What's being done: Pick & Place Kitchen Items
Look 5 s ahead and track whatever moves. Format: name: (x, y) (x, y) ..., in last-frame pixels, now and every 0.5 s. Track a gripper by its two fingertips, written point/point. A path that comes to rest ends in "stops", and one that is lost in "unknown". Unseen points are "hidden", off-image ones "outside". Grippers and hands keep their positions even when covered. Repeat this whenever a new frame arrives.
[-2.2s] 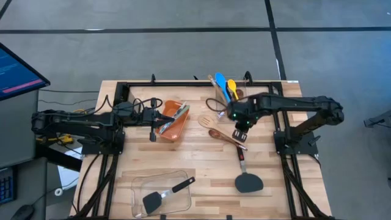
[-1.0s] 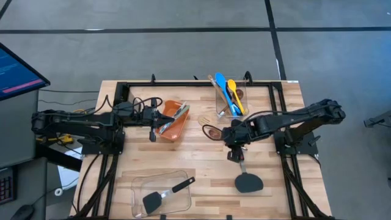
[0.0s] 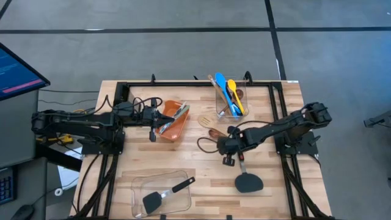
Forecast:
dark wooden spoon: (226, 138) (226, 138) (226, 138) (226, 138) (226, 139) (226, 140) (226, 142) (220, 142) (220, 130) (223, 122) (227, 113)
robot's right gripper: (224, 148)/(224, 148) (223, 144)/(223, 144) (223, 143)/(224, 139) (224, 140)/(225, 136) (225, 143)/(226, 139) (225, 144)/(226, 142) (225, 144)/(226, 143) (219, 145)/(220, 144) (220, 133)/(221, 132) (227, 120)/(228, 119) (229, 111)/(230, 110)

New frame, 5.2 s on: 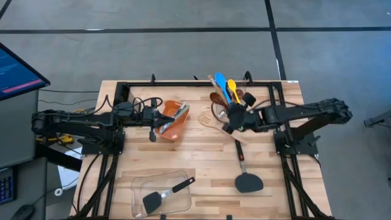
dark wooden spoon: (228, 110) (227, 103) (227, 97) (226, 90) (230, 90) (229, 92) stops
robot's right gripper: (226, 108)/(227, 107) (222, 95)/(223, 94) (225, 87)/(226, 86) (224, 89)/(225, 88) (228, 89)/(228, 88) (226, 92)/(227, 91) (227, 93)/(229, 92) (232, 99)/(238, 94) (222, 95)/(227, 90) (224, 118)/(225, 115) (232, 138)/(232, 138)

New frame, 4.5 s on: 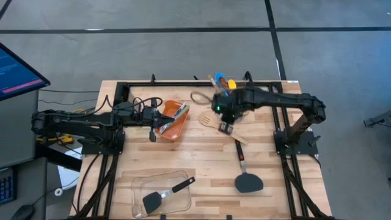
robot's right gripper: (224, 118)/(225, 115) (232, 138)/(232, 138) (242, 143)/(242, 143) (256, 144)/(256, 144) (244, 157)/(244, 157) (250, 167)/(253, 165) (241, 161)/(247, 155) (233, 141)/(238, 134) (231, 139)/(236, 132) (230, 138)/(235, 131) (230, 142)/(234, 134)

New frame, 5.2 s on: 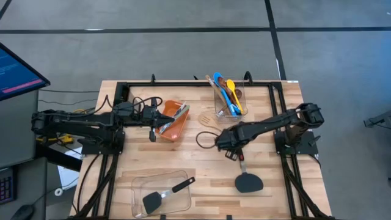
robot's right gripper: (233, 146)/(237, 138) (249, 150)/(251, 143) (250, 146)/(251, 144) (257, 132)/(257, 132) (259, 132)/(261, 129) (255, 138)/(260, 132) (251, 141)/(255, 135) (247, 139)/(250, 135) (244, 140)/(249, 135) (241, 142)/(245, 135) (240, 143)/(244, 136)

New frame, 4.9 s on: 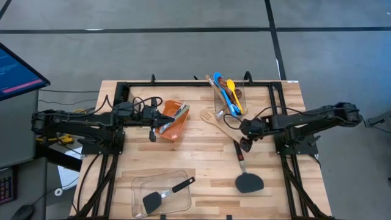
light wooden slotted spoon: (221, 127) (221, 127) (219, 127) (218, 128) (218, 126) (218, 121) (216, 112) (210, 108) (203, 112) (200, 114) (199, 116)
robot's left gripper: (174, 119)/(174, 120) (174, 120)/(174, 120) (174, 120)/(174, 120) (174, 120)/(174, 120) (174, 120)/(174, 120) (174, 119)/(174, 120) (177, 121)/(177, 121) (188, 110)/(189, 115) (192, 104)/(194, 111) (192, 103)/(193, 109) (192, 105)/(193, 107)
robot's right gripper: (239, 141)/(244, 135) (240, 146)/(244, 139) (239, 145)/(241, 140) (240, 143)/(241, 141) (240, 143)/(241, 141) (239, 140)/(240, 137) (236, 133)/(237, 131) (231, 123)/(232, 120) (223, 122)/(225, 120) (220, 122)/(221, 120) (220, 122)/(221, 120)

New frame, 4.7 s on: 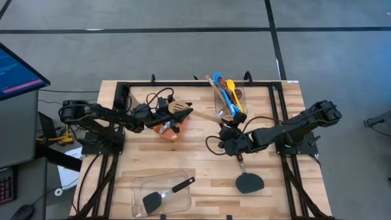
light wooden slotted spoon: (199, 115) (199, 118) (198, 120) (197, 122) (197, 123) (196, 127) (197, 131) (200, 132) (201, 132) (202, 130) (206, 122)
robot's left gripper: (192, 103)/(193, 108) (193, 107)/(193, 108) (194, 109)/(194, 111) (195, 118)/(194, 119) (195, 118)/(195, 120) (195, 124)/(194, 126) (197, 130)/(196, 131) (201, 130)/(200, 132) (201, 130)/(201, 131) (201, 129)/(200, 131) (188, 121)/(187, 124)
robot's right gripper: (220, 122)/(221, 120) (220, 122)/(222, 119) (218, 131)/(221, 123) (215, 130)/(217, 123) (212, 131)/(212, 124) (210, 133)/(209, 127) (209, 140)/(208, 133) (209, 140)/(208, 137) (209, 137)/(208, 136) (208, 137)/(208, 136) (211, 130)/(211, 129)

